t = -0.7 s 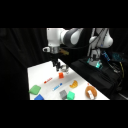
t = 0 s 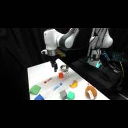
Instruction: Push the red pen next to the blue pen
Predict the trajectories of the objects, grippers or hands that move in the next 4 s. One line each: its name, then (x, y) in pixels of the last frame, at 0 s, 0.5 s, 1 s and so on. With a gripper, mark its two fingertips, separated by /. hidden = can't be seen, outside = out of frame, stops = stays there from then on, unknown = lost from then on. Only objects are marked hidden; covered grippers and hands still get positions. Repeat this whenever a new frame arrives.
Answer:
red pen: (48, 80) (48, 80) (48, 80) (48, 80) (48, 80) (49, 81) (50, 81) (55, 87) (59, 91)
blue pen: (57, 87) (57, 87) (57, 87) (57, 87) (57, 87) (57, 87) (57, 87) (58, 87) (62, 90)
robot gripper: (56, 72)/(53, 67) (49, 70)/(47, 67) (44, 69)/(43, 67) (46, 73)/(45, 72) (48, 76)/(47, 75) (49, 78)/(48, 77) (50, 81)/(49, 80) (54, 87)/(54, 87) (55, 86)/(55, 85)

